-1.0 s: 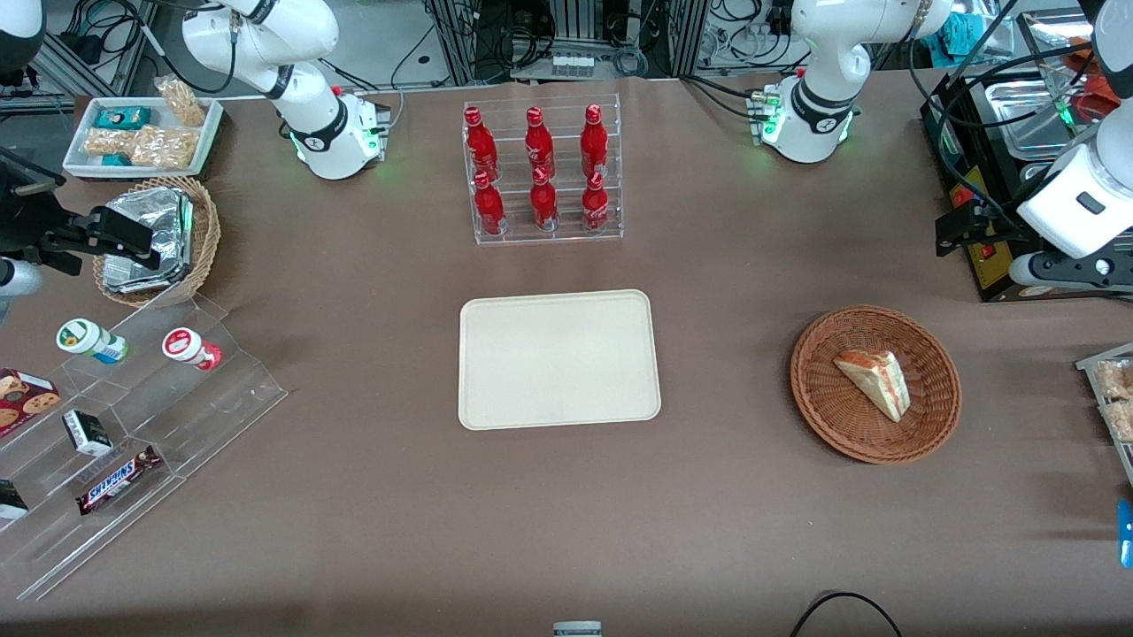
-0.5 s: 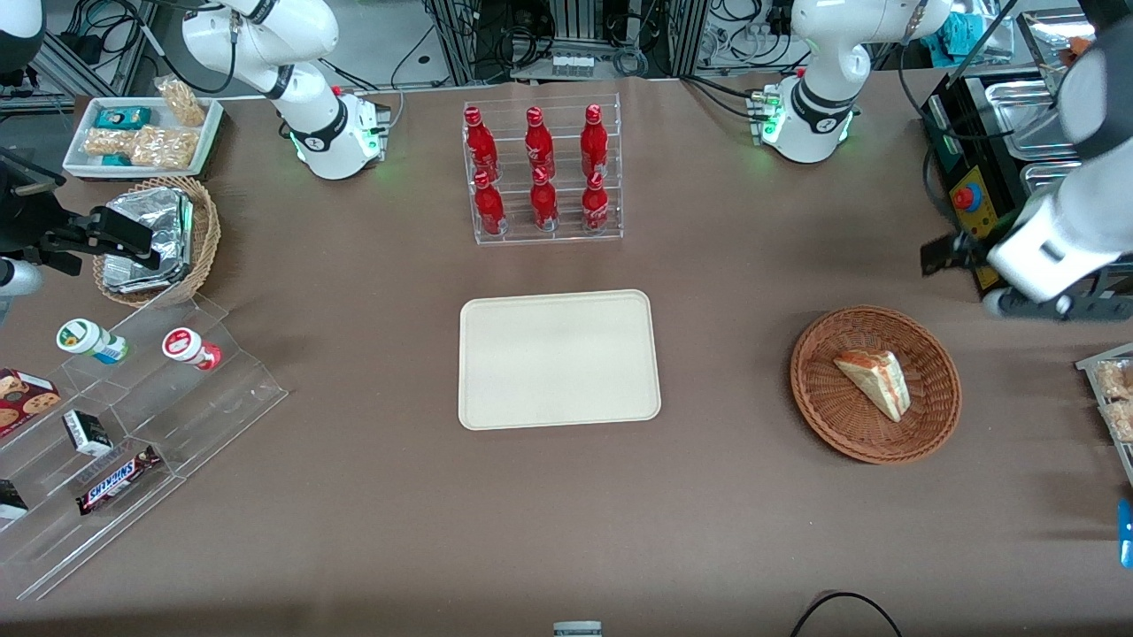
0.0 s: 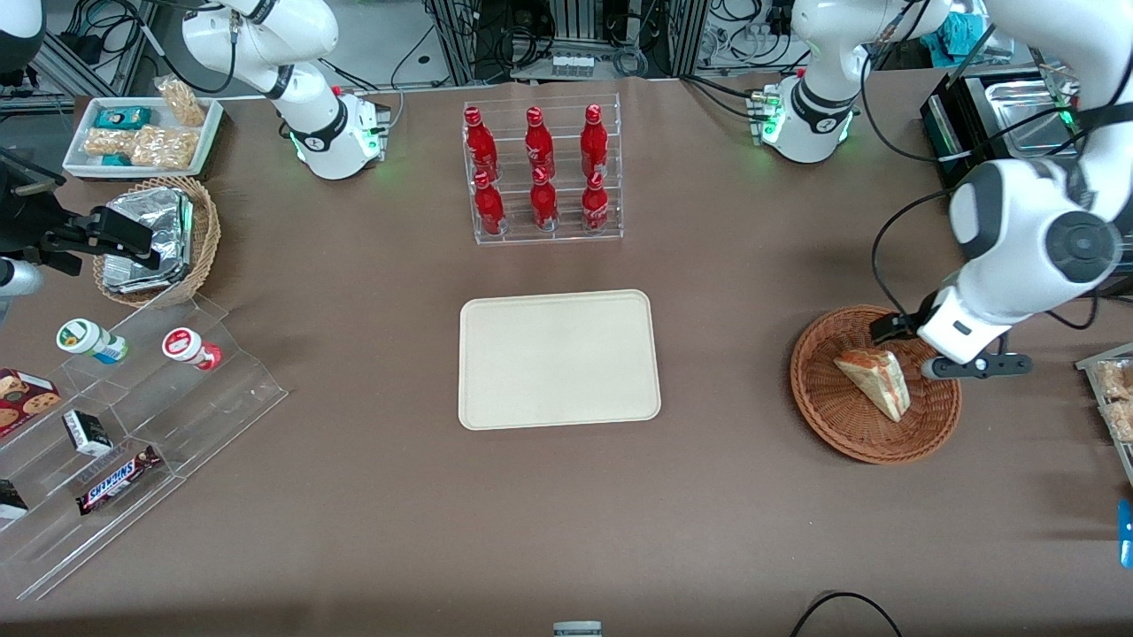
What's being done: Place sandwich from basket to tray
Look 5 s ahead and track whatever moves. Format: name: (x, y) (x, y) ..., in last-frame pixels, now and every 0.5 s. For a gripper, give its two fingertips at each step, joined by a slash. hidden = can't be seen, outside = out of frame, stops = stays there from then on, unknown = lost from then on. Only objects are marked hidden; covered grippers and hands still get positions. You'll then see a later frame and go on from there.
triangular sandwich: (876, 380) (876, 380) (876, 380) (860, 357) (732, 362) (616, 360) (559, 359) stops
gripper: (877, 341)/(932, 337) (878, 374)/(914, 346) (865, 387)/(882, 366) (861, 349)/(869, 344) (728, 338)/(737, 337) (590, 337)/(598, 336) (550, 339)/(557, 338) (540, 342)/(561, 340) (541, 330)/(591, 327) (649, 337)/(703, 329) (762, 305)/(821, 304)

